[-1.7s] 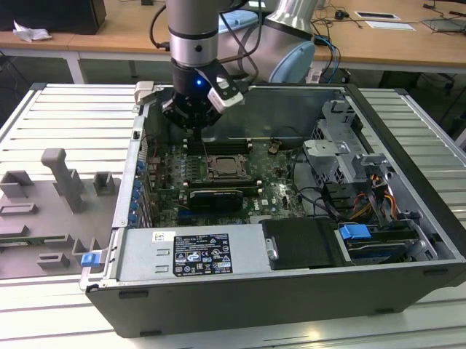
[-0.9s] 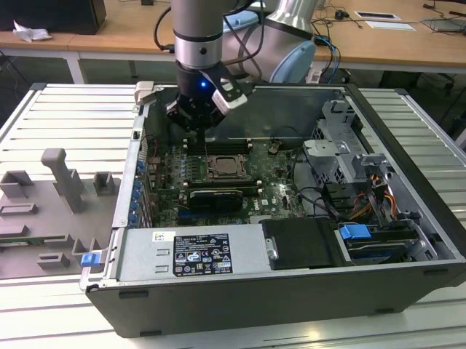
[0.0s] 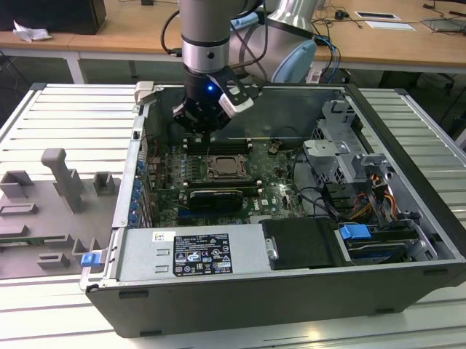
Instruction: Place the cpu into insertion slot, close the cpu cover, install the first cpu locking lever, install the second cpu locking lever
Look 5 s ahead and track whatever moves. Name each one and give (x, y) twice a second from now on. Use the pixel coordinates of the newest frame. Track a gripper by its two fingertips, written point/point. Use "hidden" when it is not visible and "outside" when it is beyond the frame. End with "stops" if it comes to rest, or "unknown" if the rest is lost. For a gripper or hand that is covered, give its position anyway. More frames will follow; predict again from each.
first metal CPU locking lever: (209, 147) (217, 148) (222, 149) stops
gripper: (206, 148)/(206, 148) (210, 148)/(209, 149) (212, 146)/(212, 147) (217, 149)/(216, 149) (219, 150)/(218, 150) (220, 150)/(219, 150) (222, 150)/(222, 150) (224, 151)/(224, 151) stops

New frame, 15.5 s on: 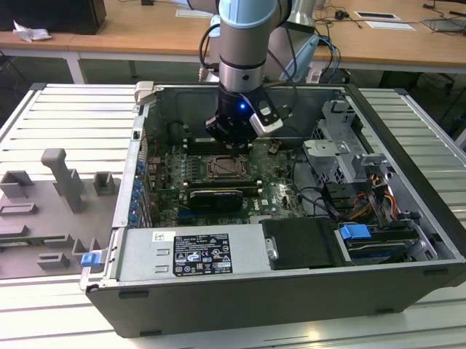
gripper: (234, 158)/(234, 158) (234, 159)/(234, 159) (234, 158)/(234, 158) (235, 160)/(234, 160) (235, 159)/(235, 159) (235, 161)/(235, 161) (236, 163)/(235, 163) stops

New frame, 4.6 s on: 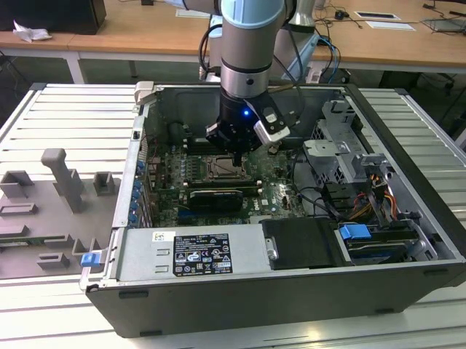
gripper: (237, 167)/(236, 167) (237, 166)/(237, 166) (237, 168)/(237, 168) (238, 171)/(238, 171) (238, 173)/(238, 173) (239, 176)/(238, 176) (239, 175)/(239, 175) (236, 175)/(236, 175) (235, 170)/(235, 170) (229, 170)/(229, 170) (225, 174)/(225, 174)

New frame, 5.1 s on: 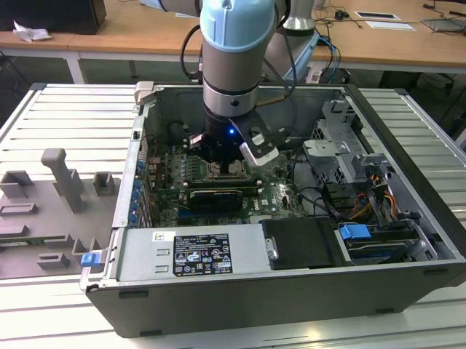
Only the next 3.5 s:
gripper: (223, 174)/(223, 174) (218, 178)/(217, 178) (216, 181)/(216, 181) (211, 181)/(210, 181) (208, 182)/(208, 182) stops

